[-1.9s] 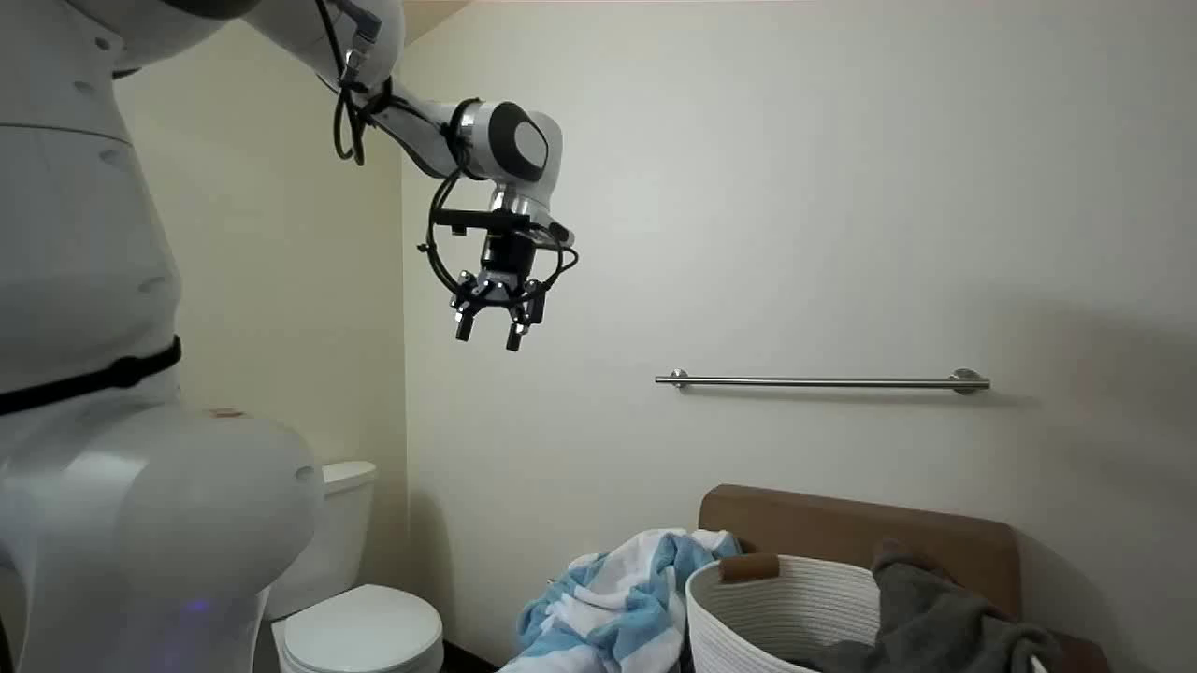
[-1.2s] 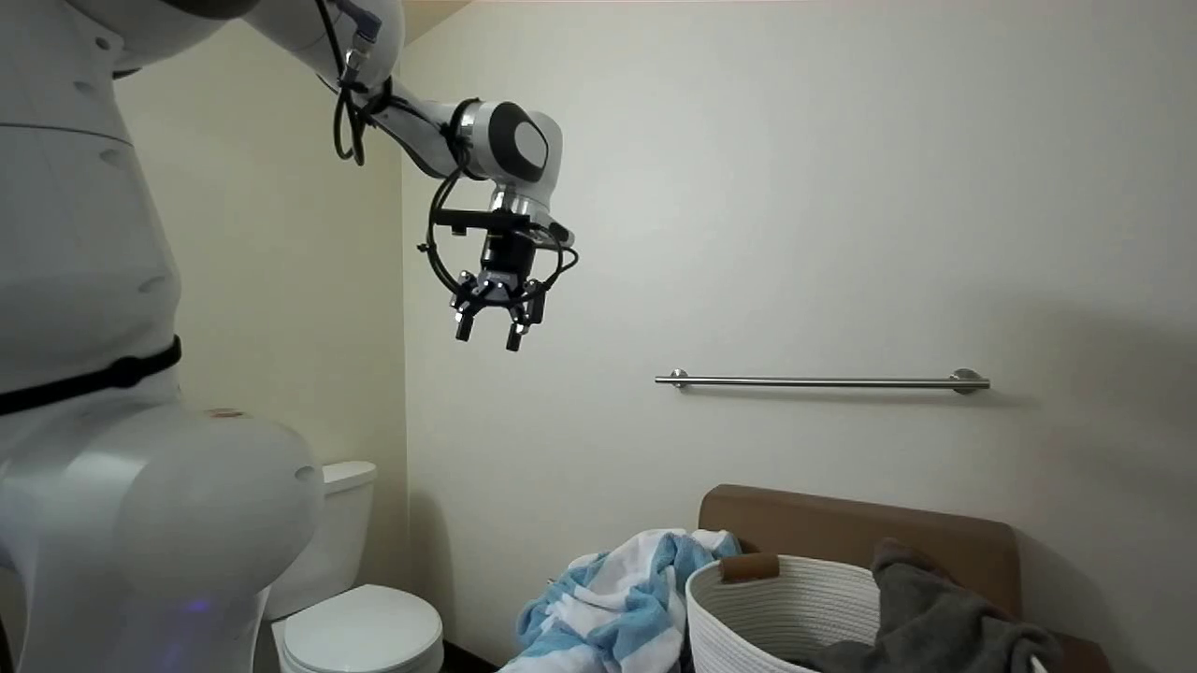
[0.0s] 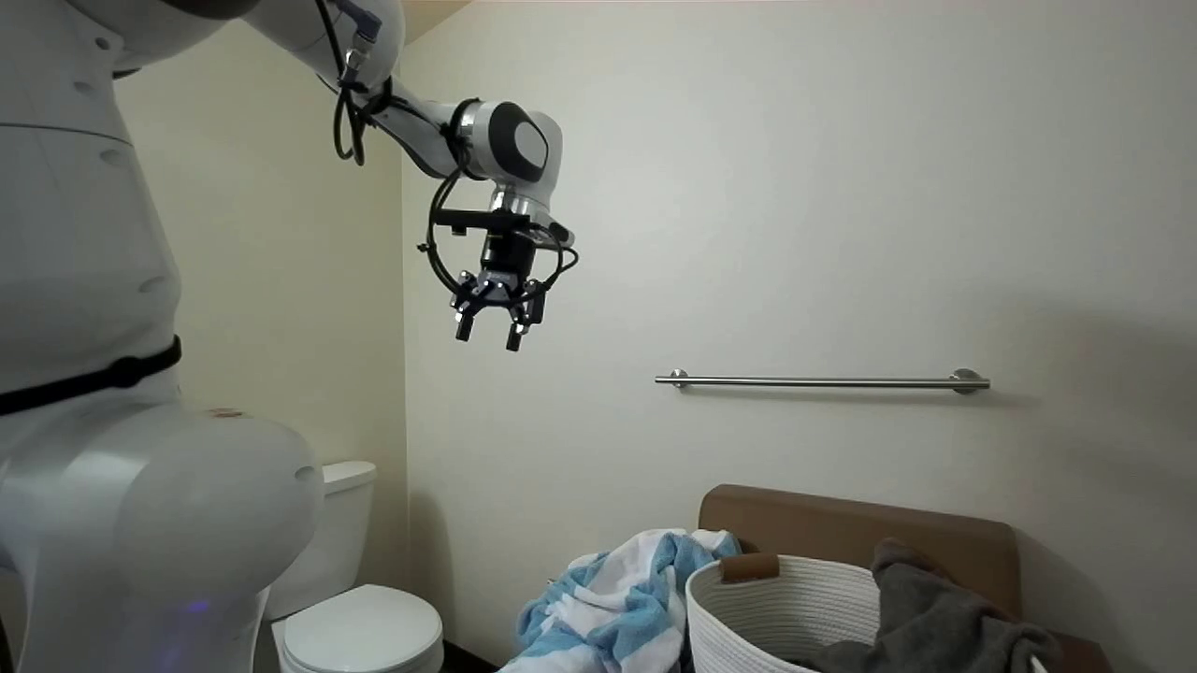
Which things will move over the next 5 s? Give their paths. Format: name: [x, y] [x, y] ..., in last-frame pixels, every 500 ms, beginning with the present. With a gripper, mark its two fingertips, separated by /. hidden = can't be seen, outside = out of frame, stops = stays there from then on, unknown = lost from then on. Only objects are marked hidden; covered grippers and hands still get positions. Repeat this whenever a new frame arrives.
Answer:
gripper: [511, 350]/[465, 342] [524, 340]/[480, 332] [566, 321]/[526, 318] [612, 380]/[576, 377] [631, 394]/[595, 391] [656, 391]/[622, 388] [729, 410]/[700, 400] [783, 434]/[763, 420] [801, 443]/[785, 429] [803, 473]/[790, 455] [845, 487]/[846, 464]

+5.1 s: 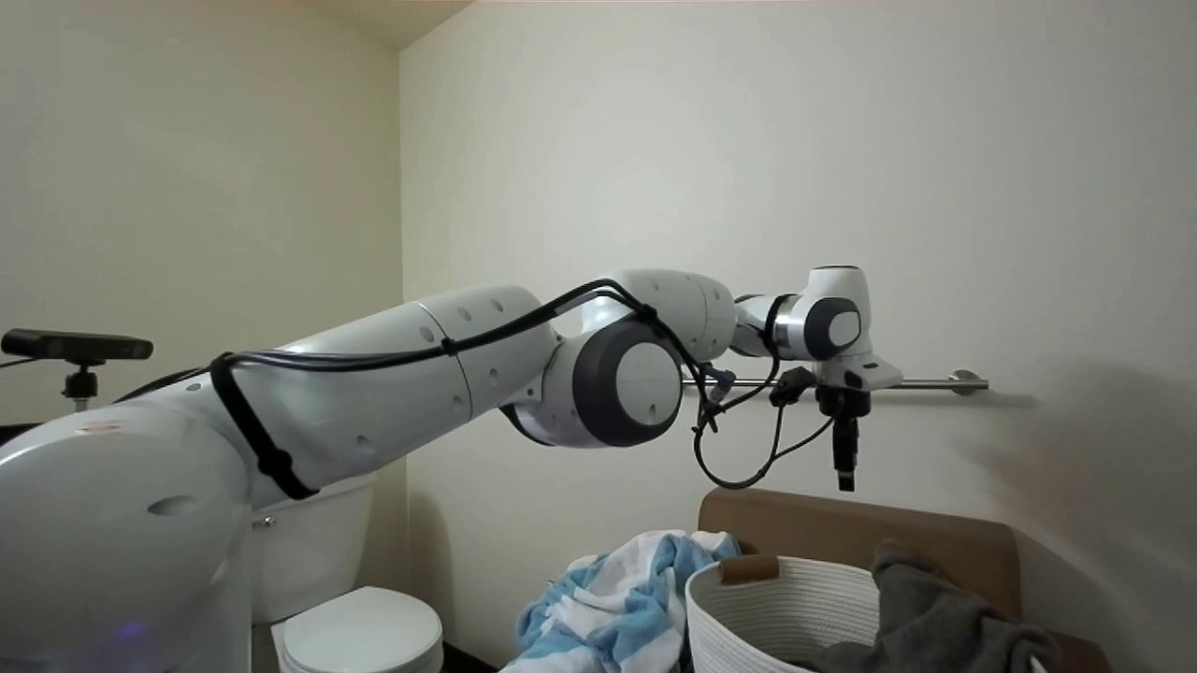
gripper: [849, 489]/[853, 466] [875, 520]/[899, 502] [877, 548]/[910, 537] [872, 540]/[905, 527] [860, 523]/[906, 511] [887, 548]/[949, 544] [891, 586]/[962, 597] [891, 588]/[961, 599] [903, 582]/[966, 584] [976, 623]/[1054, 626] [874, 627]/[945, 633]

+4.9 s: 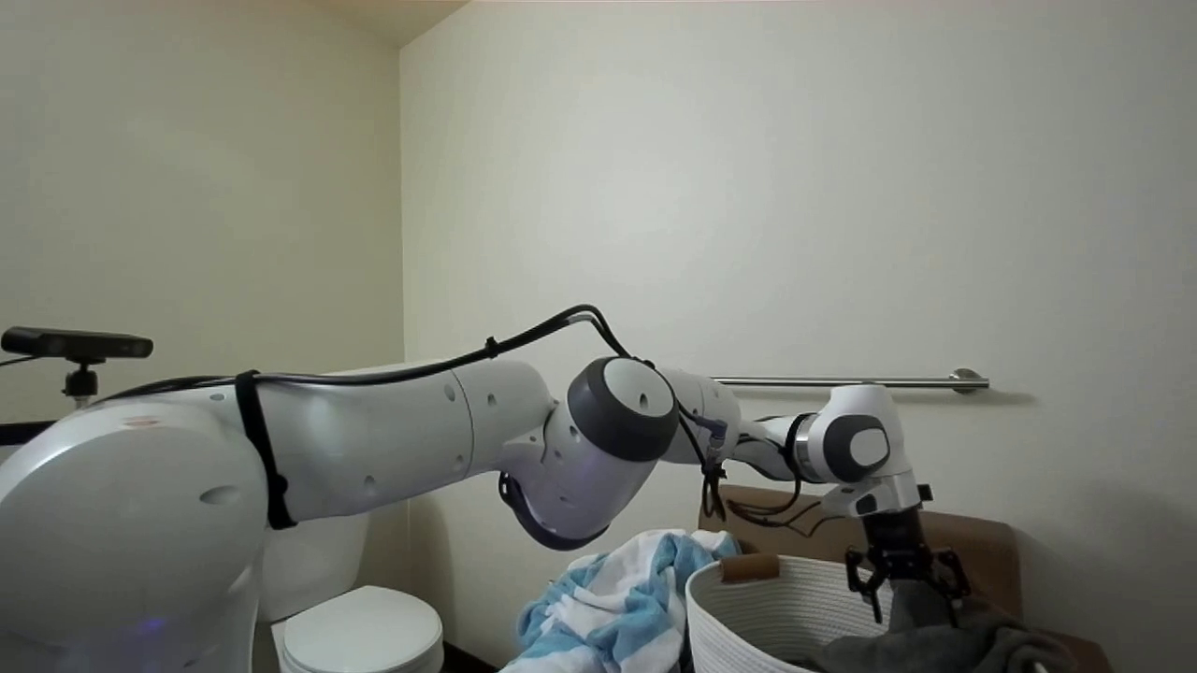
dark gray towel: [943, 634] [945, 634] [945, 630] [944, 628] [943, 632] [941, 630] [940, 629] [937, 630] [926, 628] [912, 626] [900, 624]
gripper: [886, 621]/[956, 625] [922, 623]/[999, 632] [943, 615]/[1022, 639] [987, 638]/outside [977, 661]/outside [956, 619]/[1032, 651] [950, 623]/[1018, 651] [967, 641]/[998, 655] [928, 654]/[935, 657] [881, 633]/[888, 635] [868, 607]/[874, 608]

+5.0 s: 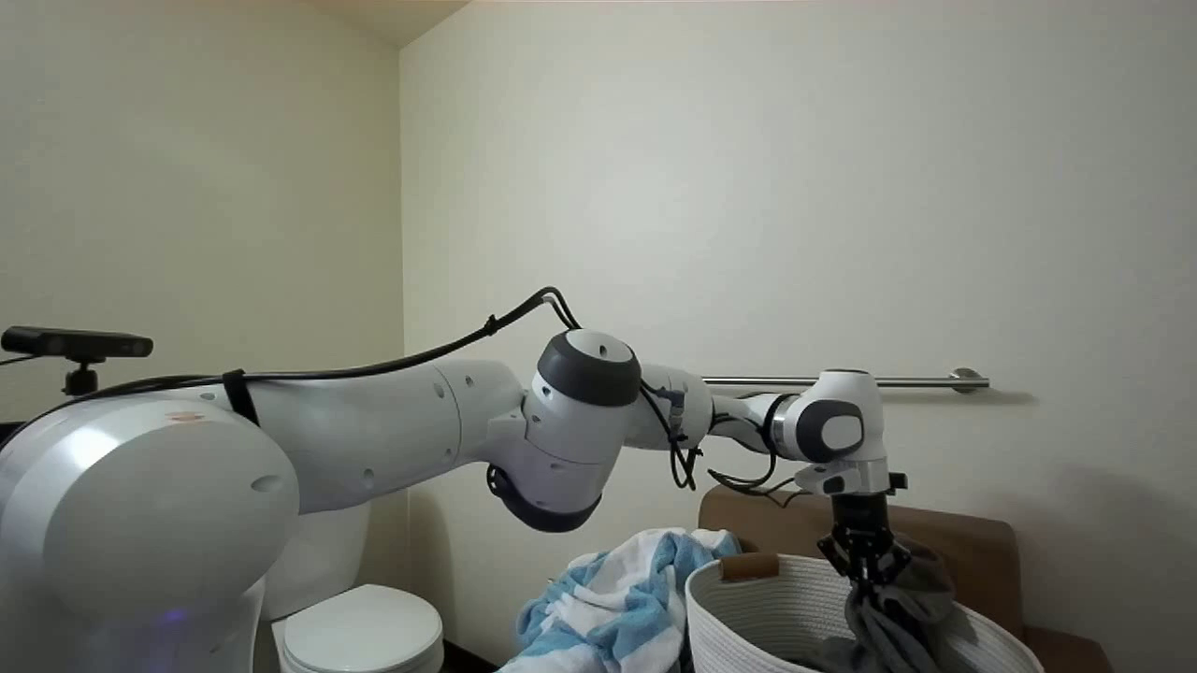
dark gray towel: [900, 624] [892, 623] [886, 624] [883, 624] [870, 607] [848, 589] [816, 577] [784, 565] [711, 506] [626, 448] [598, 433]
gripper: [868, 607]/[874, 608] [872, 596]/[878, 597] [862, 589]/[867, 590] [863, 596]/[869, 597] [881, 541]/[887, 540] [829, 487]/[834, 485] [764, 448]/[768, 446] [755, 453]/[760, 451] [689, 383]/[693, 381] [603, 319]/[606, 317] [594, 324]/[598, 322]

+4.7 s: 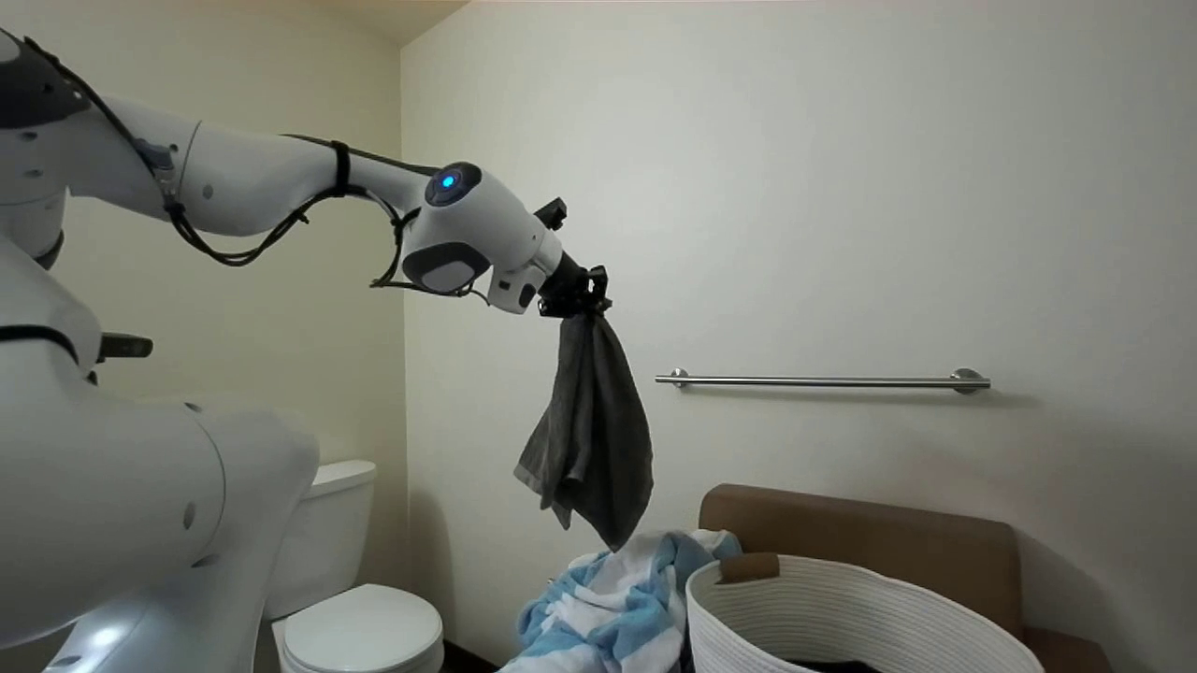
dark gray towel: [593, 434] [602, 433] [612, 432] [630, 410] [648, 388] [649, 378] [673, 387] [647, 525] [658, 535] stops
gripper: [596, 318]/[600, 316] [595, 325]/[598, 323] [606, 318]/[610, 316] [677, 293]/[680, 291] [649, 288]/[652, 286] [642, 275]/[645, 273] [642, 280]/[649, 275] [630, 275]/[652, 255] [606, 317]/[641, 293] [578, 425]/[621, 407] [552, 474]/[601, 465]

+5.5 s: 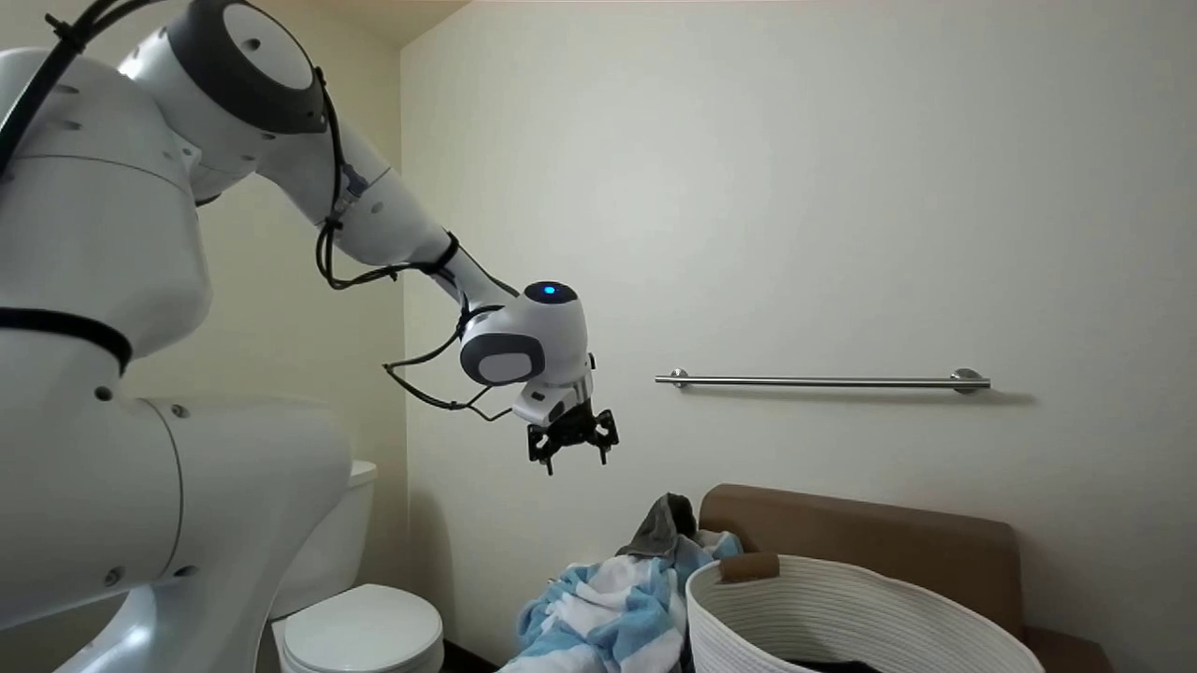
blue and white striped towel: [617, 611] [617, 611] [617, 613] [617, 615] [617, 618] [617, 619] [617, 619] [616, 611] [615, 599] [614, 586] [612, 576]
gripper: [552, 472]/[600, 462] [559, 478]/[605, 479] [599, 539]/[643, 541] [616, 587]/[661, 584] [618, 607]/[666, 611] [624, 618]/[655, 625] [634, 621]/[642, 623] [626, 598]/[631, 598] [613, 530]/[618, 529] [601, 478]/[606, 477] [605, 451]/[610, 451]

